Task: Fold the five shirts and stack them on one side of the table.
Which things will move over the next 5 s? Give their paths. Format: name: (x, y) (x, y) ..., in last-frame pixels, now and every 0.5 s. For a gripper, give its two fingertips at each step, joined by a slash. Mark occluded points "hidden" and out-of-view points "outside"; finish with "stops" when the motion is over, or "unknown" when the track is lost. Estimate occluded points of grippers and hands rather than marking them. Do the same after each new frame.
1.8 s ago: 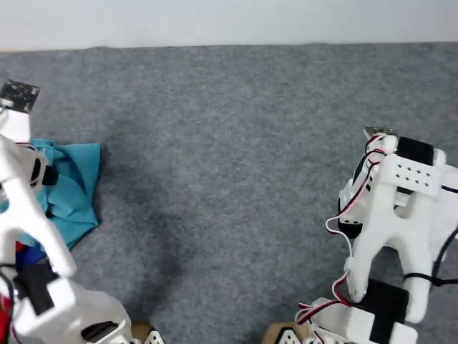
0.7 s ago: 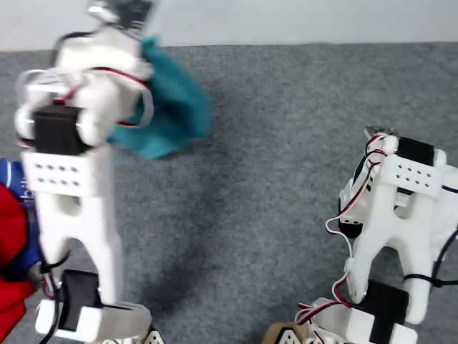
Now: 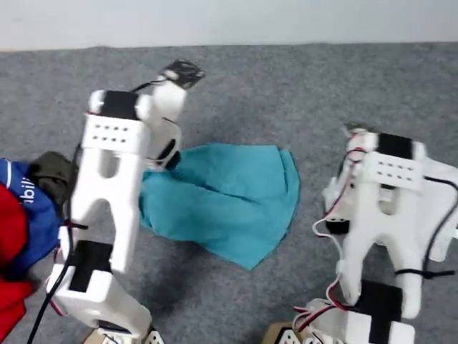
teal printed T-shirt: (218, 199) (217, 199) (216, 198) (215, 197) (214, 193) (213, 189) (215, 186) (221, 185) (225, 185) (224, 183) (227, 174)
left gripper: (170, 166)/(174, 162) (130, 179)/(133, 171) (90, 191)/(92, 180) (57, 201)/(58, 188) (55, 201)/(57, 188) (54, 202)/(55, 189) (76, 204)/(74, 191) (134, 209)/(124, 197) (180, 218)/(169, 210) (182, 205)/(177, 201) (144, 155)/(141, 149)
right gripper: (333, 230)/(346, 228) (296, 238)/(309, 232) (258, 246)/(271, 236) (231, 246)/(243, 234) (247, 217)/(256, 208) (264, 188)/(270, 182) (282, 167)/(286, 164) (303, 159)/(307, 155) (316, 155)/(319, 151) (316, 155)/(319, 152) (325, 135)/(330, 131)

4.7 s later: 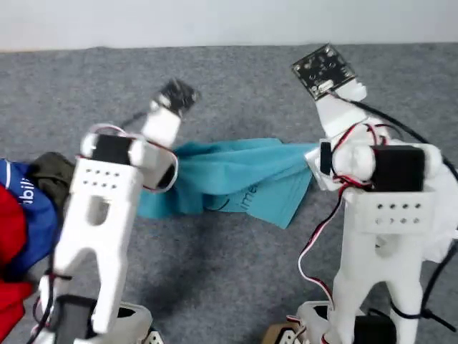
teal printed T-shirt: (223, 181) (229, 169) (242, 186) (242, 186) (243, 187) (242, 187) (239, 185) stops
left gripper: (166, 182)/(163, 178) (129, 136)/(126, 130) (160, 158)/(153, 152) (183, 181)/(168, 169) (203, 207)/(189, 195) (178, 198)/(171, 191) (139, 191)/(136, 186) (121, 192)/(111, 183) (158, 201)/(144, 187) (179, 209)/(165, 195) (169, 213)/(157, 200)
right gripper: (316, 153)/(320, 149) (331, 123)/(336, 119) (309, 125)/(313, 121) (314, 123)/(318, 120) (317, 124)/(321, 120) (317, 125)/(321, 121) (316, 123)/(320, 120) (314, 122)/(319, 118) stops

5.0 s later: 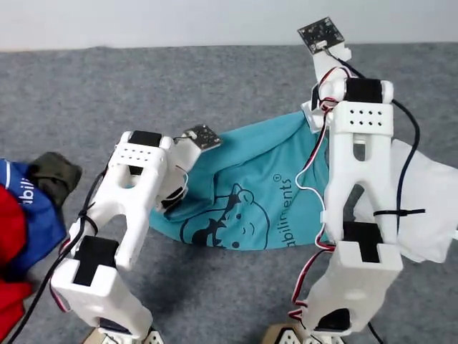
teal printed T-shirt: (236, 184) (236, 184) (235, 185) (235, 185) (235, 185) (235, 185) (233, 182) (228, 171) (186, 134) (174, 177) (178, 204)
left gripper: (168, 214)/(156, 201) (153, 227)/(149, 222) (150, 234)/(140, 224) (160, 241)/(146, 228) (169, 246)/(156, 235) (166, 246)/(160, 240) (145, 217)/(142, 213) (93, 139)/(91, 135) (31, 65)/(26, 61) (41, 84)/(36, 80) (81, 128)/(77, 124)
right gripper: (314, 120)/(318, 116) (315, 119)/(319, 115) (316, 120)/(320, 117) (314, 119)/(318, 116) (312, 118)/(316, 115) (312, 118)/(316, 115) (313, 116)/(318, 112) (317, 105)/(322, 101) (313, 92)/(318, 87) (296, 124)/(301, 121) (276, 155)/(286, 148)

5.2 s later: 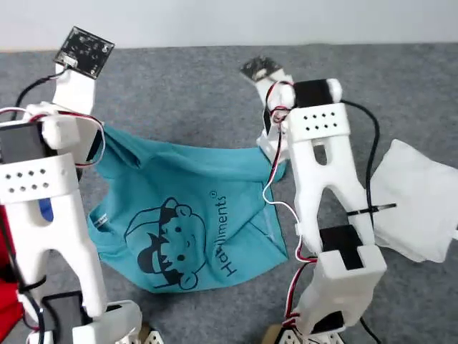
teal printed T-shirt: (182, 209) (182, 209) (182, 209) (182, 208) (182, 207) (183, 207) (183, 206) (183, 193) (173, 162) (160, 161) (154, 174)
left gripper: (96, 146)/(93, 142) (97, 146)/(94, 142) (97, 146)/(94, 142) (97, 146)/(94, 142) (97, 146)/(94, 142) (97, 146)/(94, 142) (97, 146)/(94, 142) (93, 136)/(90, 132) (62, 110)/(59, 106) (38, 110)/(35, 105) (33, 124)/(30, 119)
right gripper: (272, 163)/(285, 155) (250, 182)/(263, 172) (235, 188)/(247, 179) (250, 151)/(256, 146) (250, 145)/(261, 139) (240, 159)/(253, 151) (245, 161)/(252, 157) (248, 141)/(252, 137) (248, 106)/(252, 103) (252, 116)/(256, 112) (259, 137)/(263, 133)

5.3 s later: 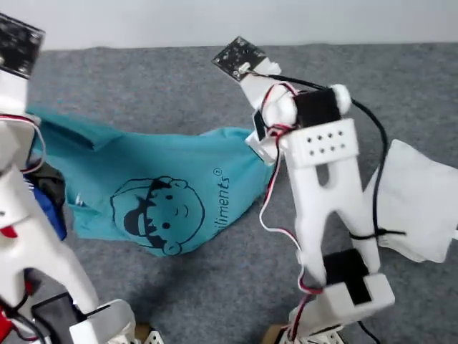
teal printed T-shirt: (150, 182) (165, 202) (163, 203) (163, 203) (163, 203) (163, 203) (163, 203) (163, 203) (163, 203) (156, 195) (148, 185)
left gripper: (30, 132)/(27, 128) (62, 171)/(59, 166) (62, 171)/(59, 166) (60, 168)/(57, 163) (60, 168)/(57, 163) (60, 168)/(57, 163) (60, 168)/(57, 163) (61, 167)/(58, 163) (63, 167)/(60, 163) (52, 151)/(49, 147) (37, 131)/(34, 127)
right gripper: (263, 149)/(267, 145) (256, 169)/(262, 165) (250, 168)/(266, 158) (220, 222)/(235, 209) (229, 225)/(243, 214) (235, 228)/(244, 220) (238, 226)/(248, 217) (238, 226)/(247, 217) (233, 229)/(239, 224) (242, 208)/(246, 204) (254, 181)/(258, 177)

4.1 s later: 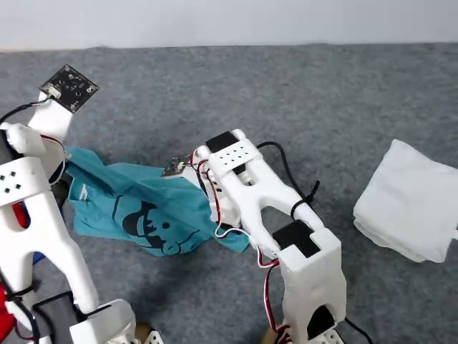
teal printed T-shirt: (163, 203) (155, 193) (146, 183) (141, 179) (147, 195) (147, 195) (147, 193) (151, 183) (154, 153) (163, 123) (165, 161)
left gripper: (64, 167)/(61, 163) (49, 147)/(46, 143) (34, 127)/(31, 123) (27, 115)/(24, 110) (54, 133)/(52, 129) (55, 134)/(53, 130) (57, 135)/(54, 130) (51, 126)/(48, 122) (23, 84)/(20, 80) (2, 54)/(0, 49) (4, 81)/(0, 77)
right gripper: (232, 229)/(237, 225) (244, 203)/(249, 198) (256, 176)/(261, 172) (262, 162)/(266, 158) (240, 199)/(246, 193) (237, 193)/(242, 188) (233, 183)/(238, 178) (240, 147)/(245, 143) (280, 79)/(285, 74) (346, 34)/(354, 31) (352, 72)/(360, 69)

